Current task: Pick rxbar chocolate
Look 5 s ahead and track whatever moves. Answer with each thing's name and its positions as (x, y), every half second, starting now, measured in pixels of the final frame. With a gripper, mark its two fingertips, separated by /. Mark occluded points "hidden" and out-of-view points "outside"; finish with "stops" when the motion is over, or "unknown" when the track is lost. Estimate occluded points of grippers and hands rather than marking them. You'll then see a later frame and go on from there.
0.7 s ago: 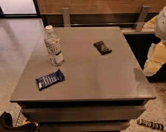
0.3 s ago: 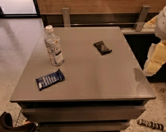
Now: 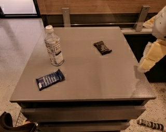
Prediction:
robot gripper: (141, 70)/(144, 25) (129, 63)/(143, 26) (115, 59)/(135, 30) (104, 55)/(129, 32) (101, 47)/(131, 28) (100, 50)/(128, 34) (97, 52)/(123, 38) (92, 54)/(117, 42) (90, 55)/(113, 43) (89, 55)/(112, 43) (92, 53)/(112, 43)

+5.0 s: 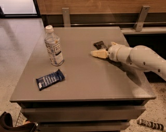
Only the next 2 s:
robot gripper: (92, 53)/(112, 43) (96, 50)/(108, 44) (98, 48)/(107, 44) stops

